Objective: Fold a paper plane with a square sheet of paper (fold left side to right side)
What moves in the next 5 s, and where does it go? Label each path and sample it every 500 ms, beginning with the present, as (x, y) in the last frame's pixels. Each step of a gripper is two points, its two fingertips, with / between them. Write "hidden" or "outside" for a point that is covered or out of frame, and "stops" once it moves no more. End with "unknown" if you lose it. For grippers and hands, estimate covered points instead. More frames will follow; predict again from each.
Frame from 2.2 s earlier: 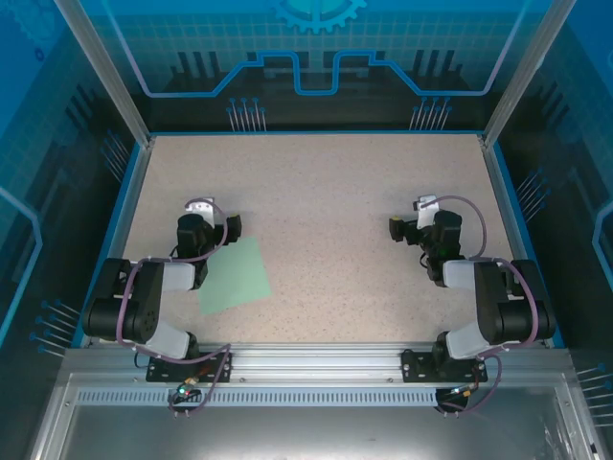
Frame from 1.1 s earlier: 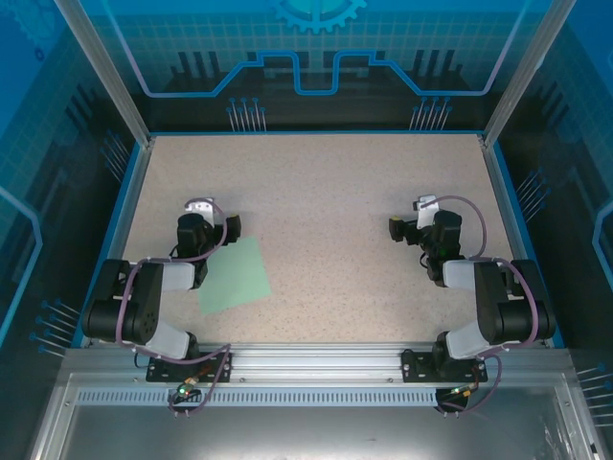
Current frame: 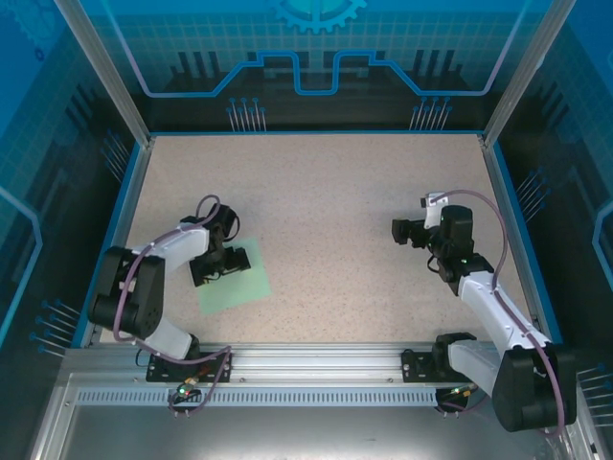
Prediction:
light green paper sheet: (230, 275) (257, 265) (277, 258) (285, 256) (294, 255) (298, 254) (298, 252) (300, 249) (303, 244) (307, 239) (311, 234)
robot's left gripper: (208, 281)/(240, 270) (228, 271)/(260, 264) (268, 258)/(300, 255) (277, 249)/(307, 242) (271, 266)/(291, 259) (272, 267)/(287, 261) (272, 267)/(284, 263) (274, 263)/(287, 257) (254, 225)/(272, 217) (253, 228)/(272, 220) (254, 235)/(273, 225)
robot's right gripper: (399, 220)/(431, 217) (400, 222)/(434, 218) (400, 224)/(433, 222) (380, 214)/(410, 217) (322, 216)/(351, 214) (309, 236)/(338, 232) (300, 244)/(327, 239) (299, 250)/(312, 248) (312, 231)/(319, 230) (316, 231)/(322, 230) (323, 226)/(326, 227)

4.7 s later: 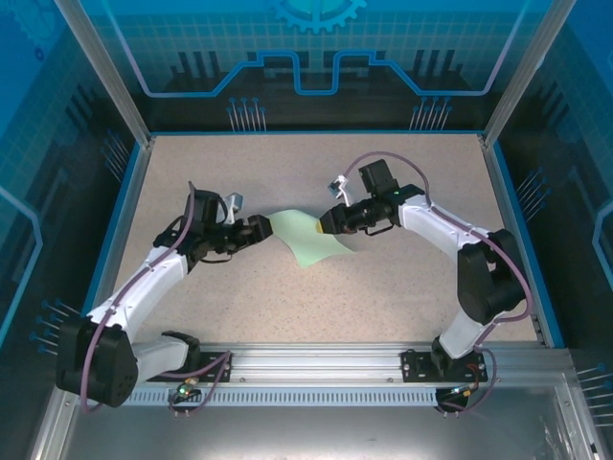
light green paper sheet: (308, 237) (312, 231) (316, 219) (323, 216) (319, 237) (308, 259) stops
robot's left gripper: (253, 239)/(272, 230) (257, 229)/(275, 219) (269, 203)/(281, 198) (287, 193)/(288, 193) (290, 220)/(291, 220) (291, 232)/(294, 231) (288, 236)/(299, 227) (282, 244)/(298, 234) (279, 241)/(296, 233) (278, 239)/(295, 233) (274, 252)/(289, 246)
robot's right gripper: (318, 230)/(322, 230) (328, 218)/(330, 219) (341, 198)/(342, 199) (341, 193)/(343, 195) (356, 218)/(371, 220) (334, 254)/(340, 255) (331, 260)/(338, 261) stops

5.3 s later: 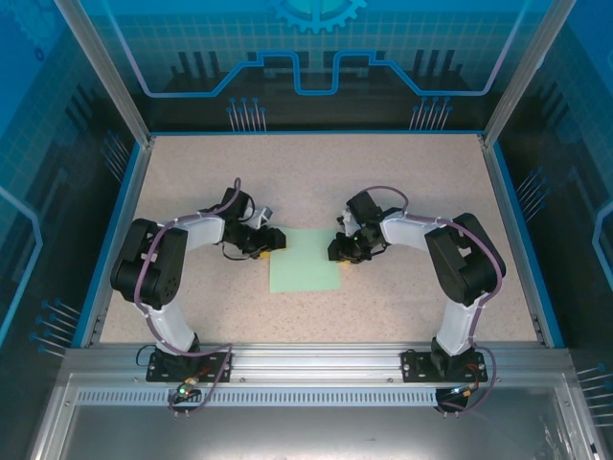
light green paper sheet: (305, 260) (308, 260) (318, 258) stops
robot's left gripper: (275, 253)/(286, 248) (285, 247)/(297, 239) (305, 242)/(317, 234) (308, 243)/(318, 237) (309, 242)/(316, 237) (296, 245)/(310, 239) (299, 262)/(313, 257) stops
robot's right gripper: (330, 260)/(337, 261) (330, 259)/(336, 261) (329, 257)/(336, 259) (320, 238)/(328, 241) (319, 245)/(320, 245) (328, 250)/(328, 250) (329, 250)/(330, 250) (337, 242)/(348, 245) (357, 240)/(371, 244) stops

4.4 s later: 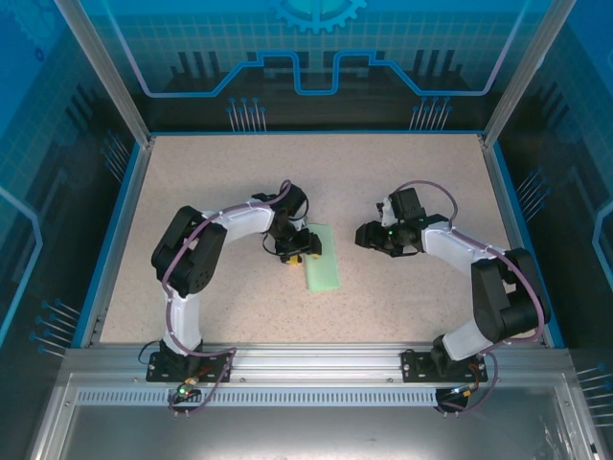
robot's right gripper: (358, 241)/(371, 245) (358, 241)/(371, 245) (356, 241)/(370, 246) (355, 245)/(364, 248) (347, 248)/(355, 251) (347, 248)/(355, 251) (347, 247)/(353, 249) (335, 253)/(338, 254) (330, 258)/(333, 259) stops

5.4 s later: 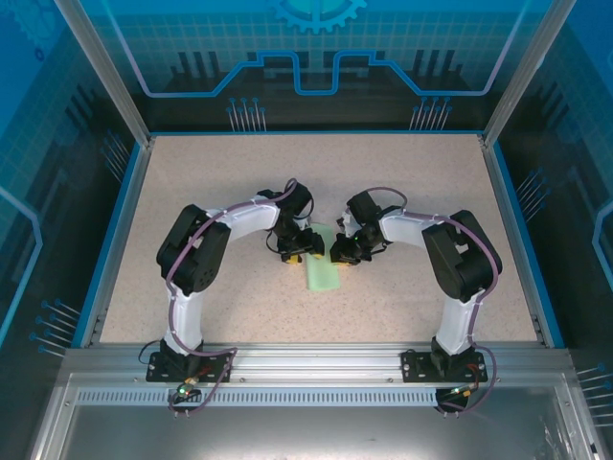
robot's left gripper: (300, 262)/(318, 258) (305, 251)/(314, 249) (314, 261)/(320, 259) (306, 264)/(312, 262) (300, 257)/(307, 255) (314, 265)/(321, 264) (314, 266)/(321, 264) (314, 271)/(321, 270) (315, 285)/(322, 285) (313, 295)/(321, 296) (310, 295)/(319, 295)
robot's right gripper: (332, 262)/(335, 263) (332, 263)/(335, 263) (333, 263)/(335, 263) (332, 263)/(335, 263) (332, 263)/(335, 263) (331, 262)/(334, 263) (325, 250)/(327, 250) stops

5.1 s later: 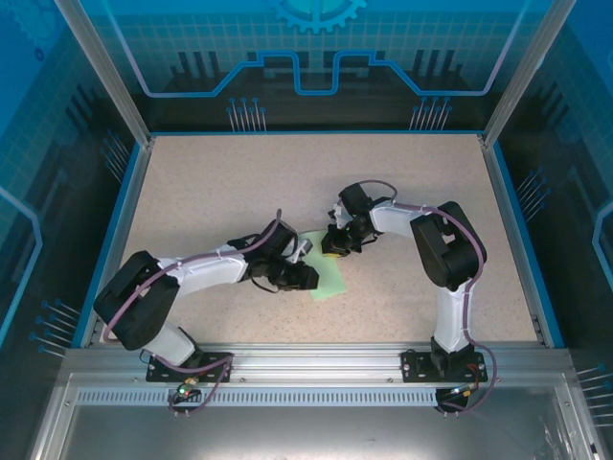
robot's left gripper: (309, 287)/(317, 287) (317, 292)/(325, 291) (313, 304)/(320, 304) (310, 265)/(316, 264) (312, 273)/(318, 271) (313, 274)/(319, 273) (313, 274)/(319, 273) (311, 273)/(318, 271) (310, 264)/(318, 262) (305, 248)/(314, 246) (310, 242)/(315, 241)
robot's right gripper: (324, 254)/(326, 255) (324, 254)/(326, 255) (324, 254)/(326, 255) (324, 254)/(326, 255) (324, 254)/(326, 254) (325, 240)/(331, 241) (336, 279)/(339, 279) (338, 282)/(340, 283) stops

